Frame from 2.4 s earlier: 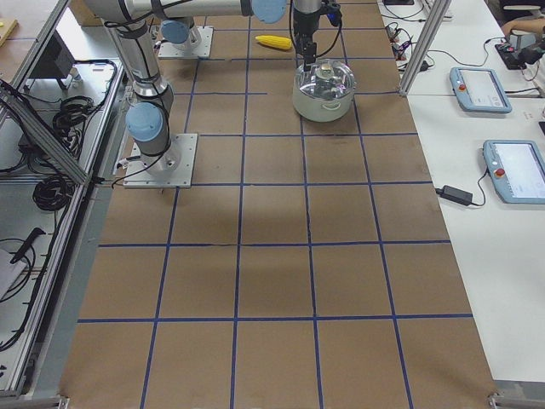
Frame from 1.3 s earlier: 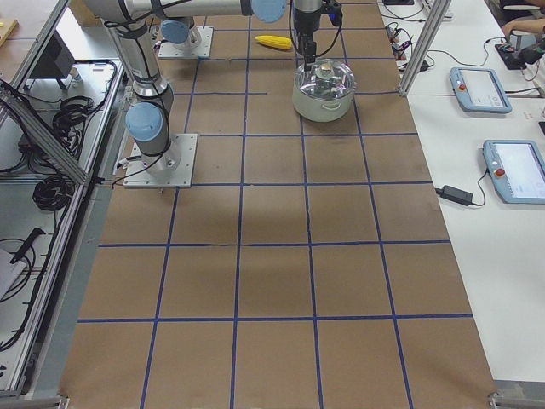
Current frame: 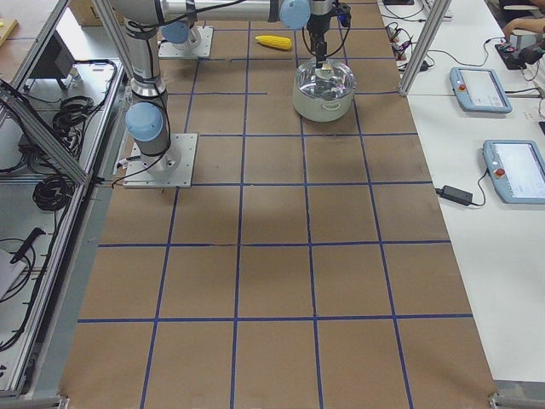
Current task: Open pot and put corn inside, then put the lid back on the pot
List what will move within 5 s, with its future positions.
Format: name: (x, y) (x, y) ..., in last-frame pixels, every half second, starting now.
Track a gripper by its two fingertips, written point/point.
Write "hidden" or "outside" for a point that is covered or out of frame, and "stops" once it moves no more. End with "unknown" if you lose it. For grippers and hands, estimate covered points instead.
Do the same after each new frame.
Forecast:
glass pot lid: (324, 78) (324, 78) (324, 78) (324, 78) (325, 78) (325, 78) (328, 74) (337, 64) (340, 73) (344, 82) (346, 89)
robot's left gripper: outside outside outside/(292, 1) (292, 7)/(290, 17) (290, 21)/(287, 32) (286, 23)/(283, 34) (283, 30)/(280, 41) (284, 33)/(280, 43) stops
robot's right gripper: (313, 53)/(318, 68) (329, 53)/(335, 67) (332, 59)/(337, 74) (327, 62)/(333, 76) (325, 64)/(331, 77) (327, 68)/(330, 76) (330, 67)/(333, 74) (340, 49)/(344, 57) (350, 55)/(355, 62) (353, 67)/(358, 76) (348, 76)/(352, 86)

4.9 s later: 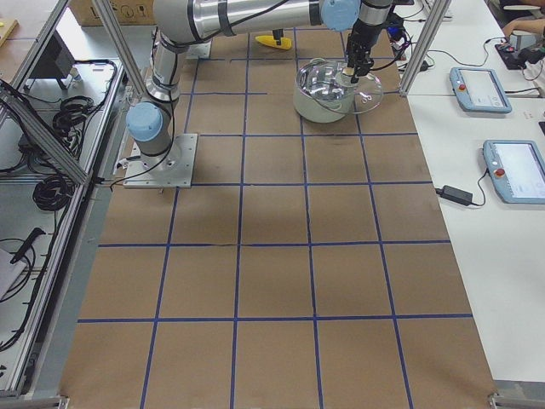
glass pot lid: (347, 89) (344, 91) (342, 93) (342, 95) (351, 93) (351, 92) (352, 90) (351, 87) (349, 80) (347, 74) (341, 71)
yellow corn cob: (274, 42) hidden hidden hidden (307, 30) (319, 53) (326, 77) (327, 90) stops
robot's left gripper: (283, 35)/(280, 44) (285, 34)/(284, 37) (287, 15)/(287, 17) (298, 8)/(298, 10) (317, 23)/(319, 25) (332, 51)/(335, 53) (330, 57)/(336, 62) (325, 48)/(334, 59) (327, 15)/(329, 26) outside outside
robot's right gripper: (349, 73)/(354, 82) (346, 81)/(350, 92) (346, 81)/(350, 91) (346, 80)/(351, 91) (354, 78)/(359, 88) (355, 78)/(360, 88) (354, 76)/(359, 86) (353, 72)/(358, 81) (351, 62)/(355, 71) (350, 61)/(354, 69) (344, 60)/(349, 67)

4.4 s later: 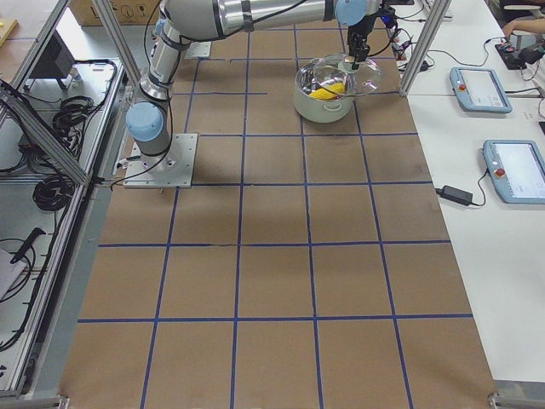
glass pot lid: (347, 74) (342, 71) (340, 72) (337, 73) (335, 74) (332, 75) (330, 76) stops
robot's right gripper: (350, 62)/(354, 69) (345, 60)/(349, 67) (342, 59)/(346, 66) (340, 63)/(344, 71) (338, 63)/(342, 70) (335, 65)/(339, 73) (334, 66)/(338, 73) (332, 67)/(337, 74) stops

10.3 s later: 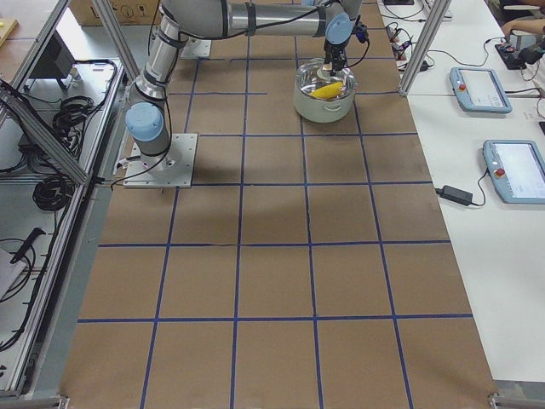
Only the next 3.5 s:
robot's right gripper: (326, 66)/(332, 76) (332, 58)/(339, 71) (344, 56)/(352, 71) (347, 59)/(354, 75) (325, 63)/(332, 80) (310, 57)/(316, 75) (297, 52)/(303, 69) (298, 49)/(304, 67)

